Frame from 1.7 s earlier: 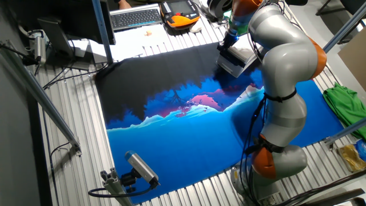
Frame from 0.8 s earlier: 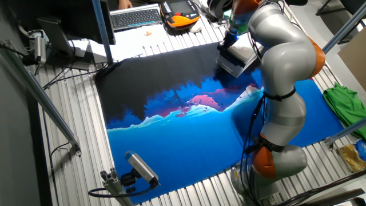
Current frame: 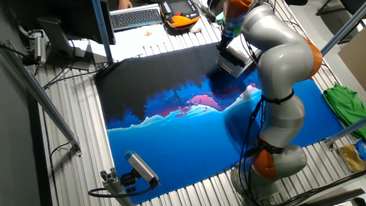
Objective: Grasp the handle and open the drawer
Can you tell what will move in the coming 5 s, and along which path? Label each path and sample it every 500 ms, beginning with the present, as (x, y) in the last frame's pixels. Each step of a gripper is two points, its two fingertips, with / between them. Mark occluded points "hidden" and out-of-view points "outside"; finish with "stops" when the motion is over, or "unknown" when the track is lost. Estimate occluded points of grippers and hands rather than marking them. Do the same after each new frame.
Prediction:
gripper: (222, 50)/(222, 50) (221, 50)/(221, 50) (220, 51)/(220, 51) (221, 53)/(221, 53) (223, 55)/(223, 55) (224, 55)/(224, 55) (223, 56)/(225, 55) stops

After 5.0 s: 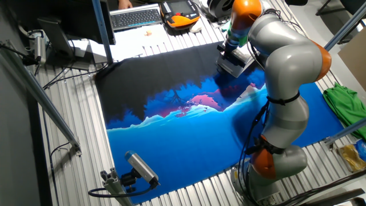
white drawer with black handle: (240, 53) (240, 53) (240, 53) (240, 53) (239, 53) (239, 54) (238, 55) (237, 56) (236, 57) (235, 58) (234, 60)
gripper: (222, 58)/(225, 55) (223, 57)/(224, 56) (224, 57)/(224, 56) (223, 57)/(224, 57) (222, 58)/(223, 57) (221, 58)/(222, 57) (220, 59)/(221, 58) (218, 60)/(218, 60) (216, 62)/(217, 61) (215, 63)/(216, 63) (213, 65)/(214, 64)

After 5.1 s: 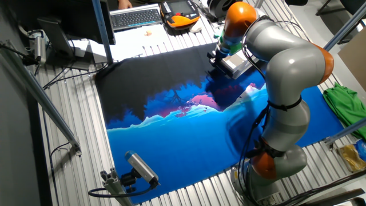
white drawer with black handle: (233, 60) (232, 62) (232, 62) (231, 62) (231, 62) (230, 62) (230, 63) (230, 63) stops
gripper: (212, 65)/(213, 65) (210, 67)/(211, 67) (210, 68)/(210, 67) (208, 69)/(209, 69) (208, 68)/(209, 68) (207, 67)/(208, 67) (207, 67)/(208, 66) (206, 67)/(207, 67) stops

